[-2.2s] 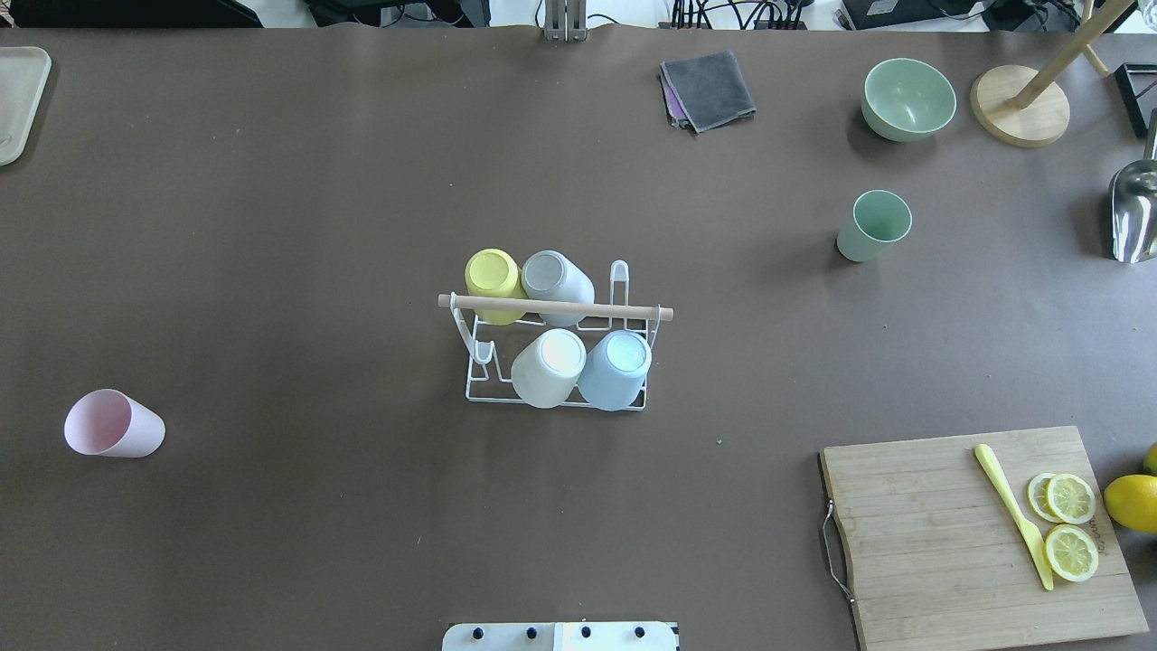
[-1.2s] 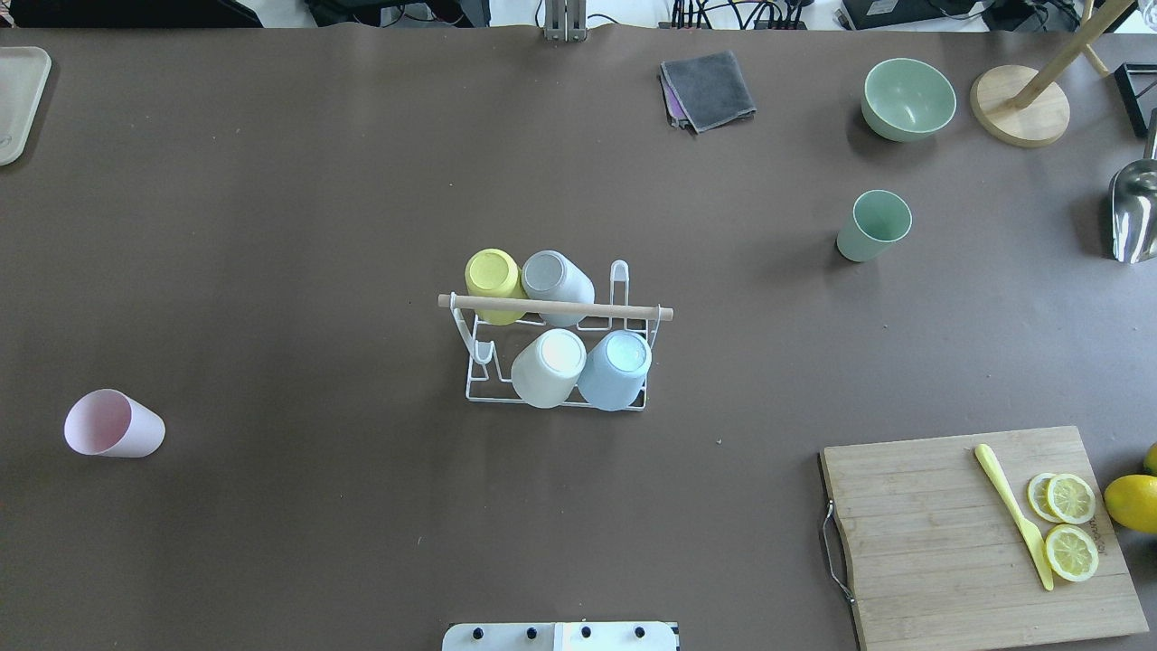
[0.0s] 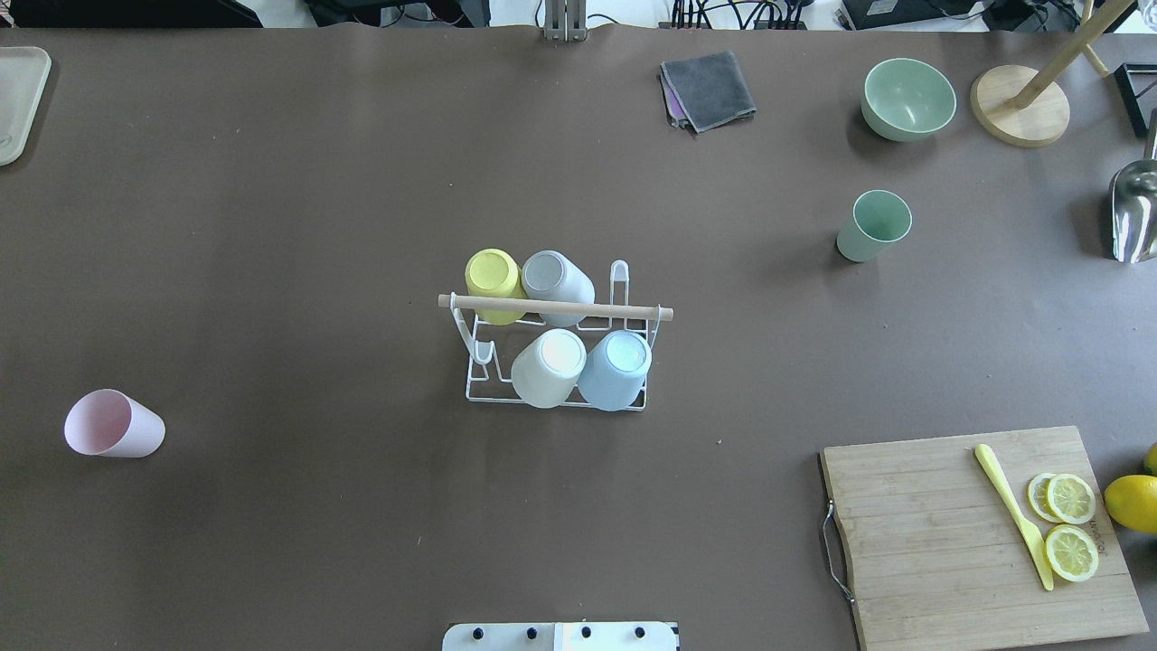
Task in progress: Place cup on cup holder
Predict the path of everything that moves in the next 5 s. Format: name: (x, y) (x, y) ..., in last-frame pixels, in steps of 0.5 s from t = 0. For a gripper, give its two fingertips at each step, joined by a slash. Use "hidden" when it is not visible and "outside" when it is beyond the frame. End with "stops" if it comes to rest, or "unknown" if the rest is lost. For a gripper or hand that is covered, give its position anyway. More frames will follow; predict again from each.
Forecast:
robot's left gripper: outside outside outside/(7, 198) (47, 256)/(113, 269) (95, 315)/(153, 334) (114, 366)/(170, 390) (76, 381)/(128, 411) (78, 392)/(129, 421) (82, 407)/(132, 436) (69, 415)/(119, 444) (68, 425)/(118, 453)
robot's right gripper: outside outside (1138, 250)/outside (1001, 222)/(1061, 196) (923, 161)/(984, 142) (858, 134)/(918, 124) (818, 181)/(874, 168) (819, 198)/(873, 180) (828, 203)/(881, 183) (825, 212)/(877, 192) (826, 225)/(879, 206)

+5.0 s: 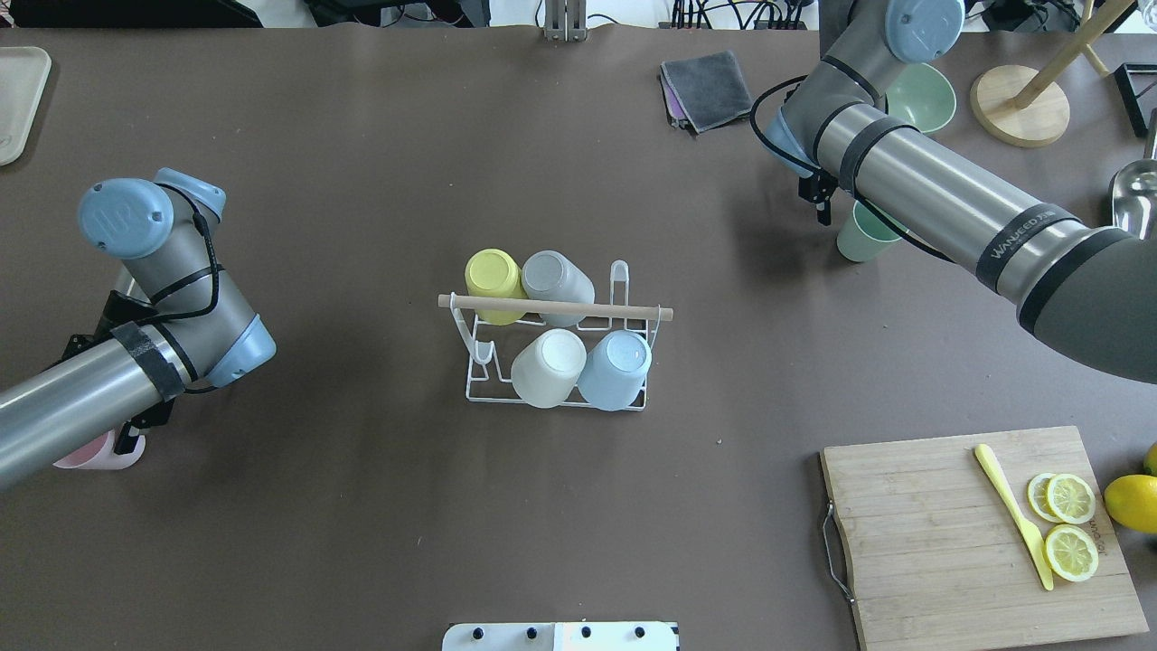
pink cup: (98, 438) (106, 408) (114, 379) (176, 337) (235, 291) (288, 250) (340, 242) (375, 268) (406, 290) (430, 301) (457, 313)
mint green cup: (875, 226) (875, 226) (875, 226) (875, 223) (871, 202) (839, 158) (803, 136) (784, 136) (756, 132) (692, 130) (632, 154)
robot's left gripper: (68, 425)/(118, 453) (62, 431)/(103, 455) (76, 378)/(114, 399) (174, 313)/(212, 335) (207, 288)/(245, 311) (272, 235)/(312, 261) (286, 225)/(327, 257) (330, 232)/(376, 265) (382, 290)/(437, 321) (408, 289)/(467, 315) (431, 310)/(489, 336)
robot's right gripper: (826, 225)/(878, 206) (830, 233)/(882, 214) (835, 242)/(886, 222) (842, 246)/(888, 225) (845, 227)/(883, 209) (806, 165)/(848, 146) (754, 139)/(797, 119) (729, 122)/(771, 100) (715, 133)/(755, 109) (649, 127)/(686, 94) (592, 153)/(627, 116)

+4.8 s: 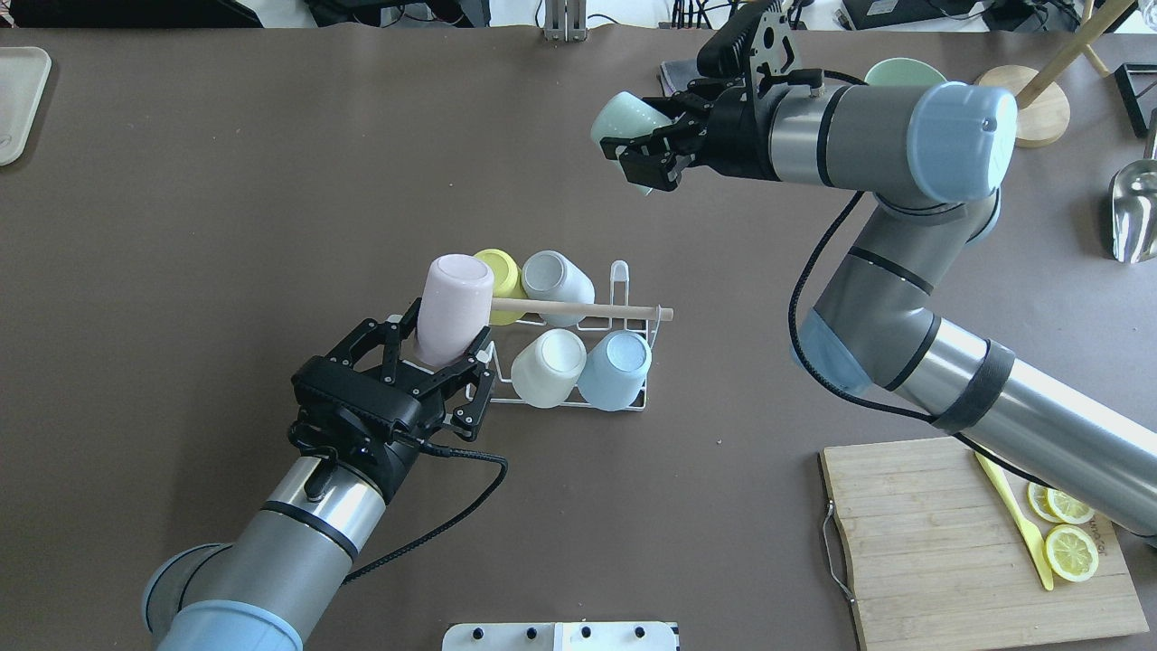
pink cup: (454, 311) (462, 318) (469, 322) (472, 324) (477, 325) (476, 346) (477, 366) stops
mint green cup: (638, 139) (619, 186) (597, 217) (571, 217) (576, 230) (592, 238) (607, 244) (608, 247) (615, 275) (619, 286) (622, 287)
robot's left gripper: (427, 304)/(486, 330) (431, 313)/(488, 338) (444, 317)/(500, 340) (445, 317)/(501, 339) (450, 320)/(505, 341) (436, 320)/(513, 350) (431, 310)/(511, 340) (391, 239)/(473, 273) (324, 170)/(399, 201) (197, 147)/(273, 167) (1, 170)/(82, 167)
robot's right gripper: (605, 144)/(640, 108) (571, 177)/(605, 138) (574, 239)/(603, 199) (539, 227)/(572, 188) (545, 240)/(576, 202) (565, 247)/(595, 209) (579, 255)/(608, 217) (579, 253)/(608, 215) (582, 254)/(621, 205) (608, 231)/(648, 182) (646, 140)/(694, 94)

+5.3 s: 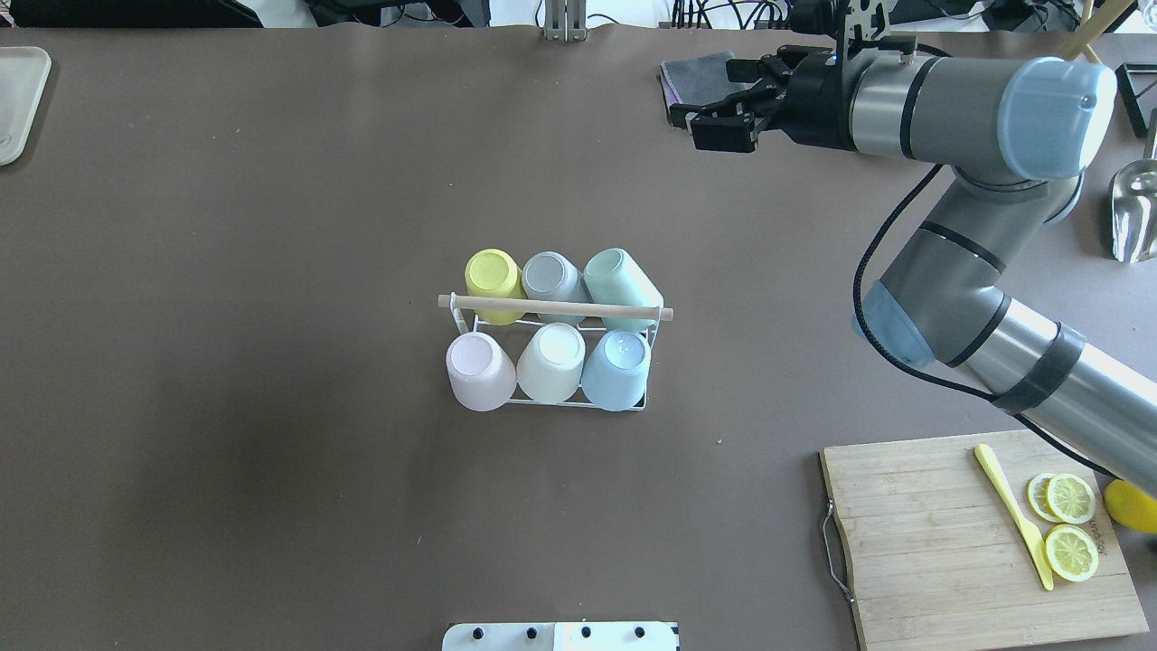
robot's right gripper: (673, 112)/(726, 70) (737, 111)/(799, 83) (857, 144)/(928, 129) (1013, 187)/(1090, 181) (1136, 279)/outside outside outside outside outside stops

